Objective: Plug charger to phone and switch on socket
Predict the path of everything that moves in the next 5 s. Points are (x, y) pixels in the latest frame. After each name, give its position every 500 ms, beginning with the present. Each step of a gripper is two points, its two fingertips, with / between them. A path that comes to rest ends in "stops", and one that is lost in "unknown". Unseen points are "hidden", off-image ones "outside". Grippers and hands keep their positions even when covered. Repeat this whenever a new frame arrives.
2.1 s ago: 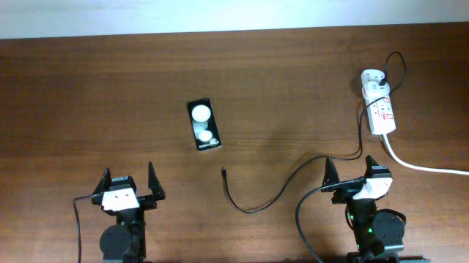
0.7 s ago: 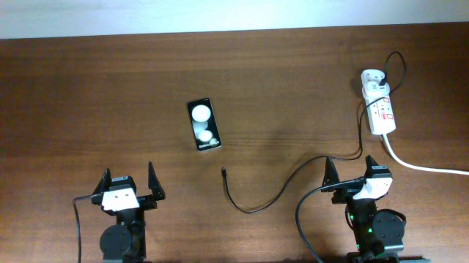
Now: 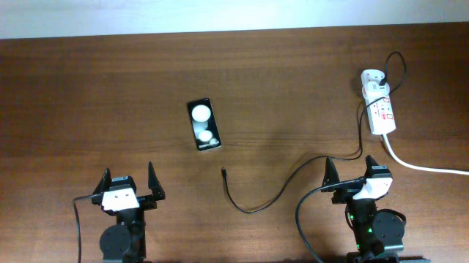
robot's left gripper: (109, 170)/(150, 164) (109, 170)/(150, 164) (109, 170)/(149, 163) (113, 156)/(159, 162) (152, 105)/(186, 106) (192, 114)/(192, 114) (188, 129)/(219, 124) (191, 131)/(218, 126) (189, 138)/(218, 133) (188, 125)/(218, 120) (196, 143)/(218, 139)

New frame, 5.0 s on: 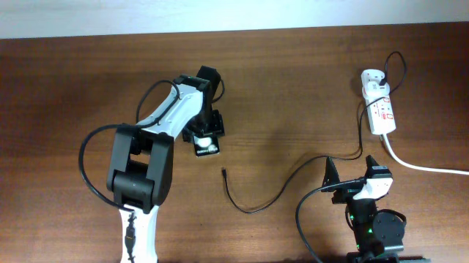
black smartphone: (204, 130) (206, 147) (204, 147) (203, 148) (203, 148) (204, 149) (203, 147) (199, 134) stops
robot's left gripper: (196, 141)/(218, 136) (190, 145)/(221, 139) (188, 148)/(219, 142) (189, 140)/(218, 135) (194, 151)/(221, 147) (187, 141)/(214, 135) (194, 142)/(217, 137) (184, 134)/(215, 128) (189, 134)/(217, 131) (189, 132)/(219, 128) (189, 133)/(220, 128)

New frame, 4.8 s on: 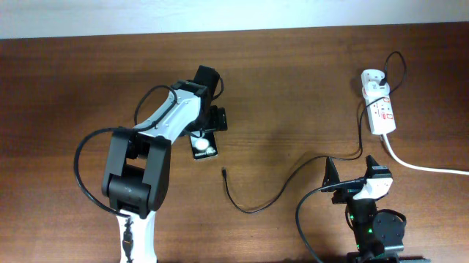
black smartphone: (202, 133) (202, 133) (202, 133) (204, 134) (207, 136) (205, 134) (204, 134) (203, 138) (214, 139) (223, 139) (228, 142)
robot's left gripper: (189, 132)/(219, 128) (189, 134)/(220, 128) (190, 134)/(218, 129) (196, 133)/(220, 129) (196, 136)/(221, 133) (194, 131)/(218, 128) (193, 129)/(217, 127) (193, 131)/(217, 128) (202, 134)/(226, 130) (211, 134)/(236, 131) (203, 126)/(235, 124)
robot's right gripper: (329, 158)/(366, 157) (329, 158)/(366, 157) (329, 158)/(366, 157) (329, 158)/(366, 157) (329, 158)/(366, 157) (329, 158)/(366, 157) (329, 158)/(367, 157) (331, 154)/(371, 148) (277, 151)/(298, 147) (222, 151)/(238, 148) (227, 145)/(249, 143)

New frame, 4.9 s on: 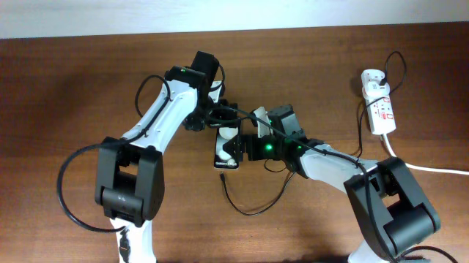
black smartphone: (228, 142) (228, 142) (230, 139) (232, 136) (234, 131) (235, 119) (230, 96) (234, 92) (234, 93) (220, 116) (212, 132)
robot's left gripper: (206, 127)/(236, 125) (214, 131)/(247, 131) (219, 139)/(241, 140) (214, 130)/(238, 128) (224, 131)/(248, 129) (219, 108)/(239, 106) (240, 87)/(239, 94) (240, 88)/(241, 93) (239, 90)/(239, 91) (210, 103)/(211, 103) (213, 129)/(214, 129)
robot's right gripper: (224, 148)/(246, 145) (263, 142)/(288, 147) (264, 141)/(289, 146) (236, 145)/(258, 147) (229, 142)/(235, 143) (239, 125)/(239, 125) (232, 109)/(233, 109) (237, 106)/(237, 106) (237, 106)/(239, 106) (241, 128)/(255, 132) (254, 140)/(277, 146)

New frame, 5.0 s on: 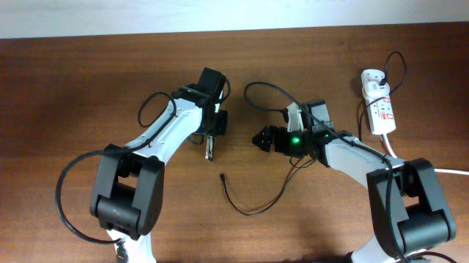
black smartphone: (212, 132) (188, 121) (189, 121) (189, 121) (189, 121) (190, 119) (193, 118) stops
black charger cable: (325, 157) (325, 157) (325, 157) (326, 157) (328, 157) (324, 155) (316, 152) stops
robot's left gripper: (213, 129)/(214, 129) (189, 118)/(190, 117) (191, 118)/(191, 118) (191, 119)/(191, 118) (191, 119)/(191, 118) (199, 115)/(199, 114) (197, 116)/(197, 116) (197, 116)/(197, 115) (197, 116)/(197, 115) (195, 118)/(196, 118) (199, 115)/(199, 115)
robot's right gripper: (254, 140)/(277, 146) (227, 176)/(242, 172) (221, 185)/(232, 181) (220, 185)/(231, 181) (224, 184)/(225, 183) (216, 173)/(216, 173) (207, 170)/(207, 170) (208, 165)/(208, 165) (210, 168)/(210, 168) (210, 168)/(210, 168) (207, 166)/(207, 165)

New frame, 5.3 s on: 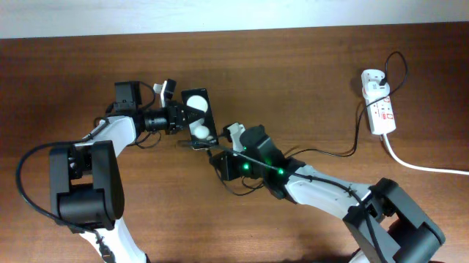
robot's right gripper: (211, 160)/(211, 160) (208, 165)/(208, 165) (211, 163)/(211, 163) (209, 160)/(209, 160) (210, 159)/(210, 159) (211, 156)/(211, 156) (209, 152)/(209, 152) (208, 148)/(208, 148) (208, 144)/(208, 144) (203, 147)/(218, 144) (207, 159)/(208, 159)

